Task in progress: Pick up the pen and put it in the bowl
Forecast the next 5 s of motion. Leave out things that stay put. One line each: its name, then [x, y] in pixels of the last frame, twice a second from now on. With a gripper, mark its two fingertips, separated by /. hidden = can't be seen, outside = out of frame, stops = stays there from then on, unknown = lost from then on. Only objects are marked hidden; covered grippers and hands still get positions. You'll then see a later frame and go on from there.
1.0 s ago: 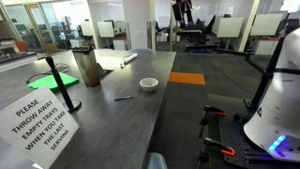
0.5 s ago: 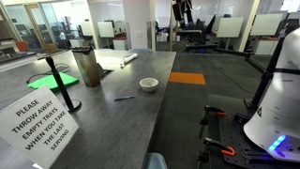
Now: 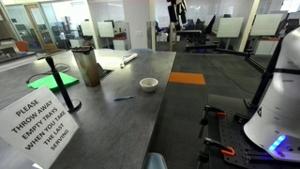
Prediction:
gripper: [183, 24]/[178, 30] [156, 41]/[155, 47] [139, 58]/[142, 63] [137, 66]/[140, 72] [136, 67]/[139, 72] [130, 81]/[132, 87] [124, 87]/[126, 94] [120, 90]/[122, 97] [119, 94]/[119, 99] [119, 98]/[120, 100] [118, 97]/[118, 98]

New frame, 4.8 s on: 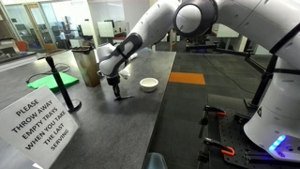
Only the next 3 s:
blue pen: [124, 98] [122, 91] [129, 82] [135, 81] [140, 81] [144, 80] [145, 83]
gripper: [119, 98]/[120, 99] [117, 91]/[117, 92] [124, 82]/[124, 82] [131, 80]/[131, 81] [135, 82]/[135, 83] [140, 80]/[140, 81] [140, 78]/[141, 81]

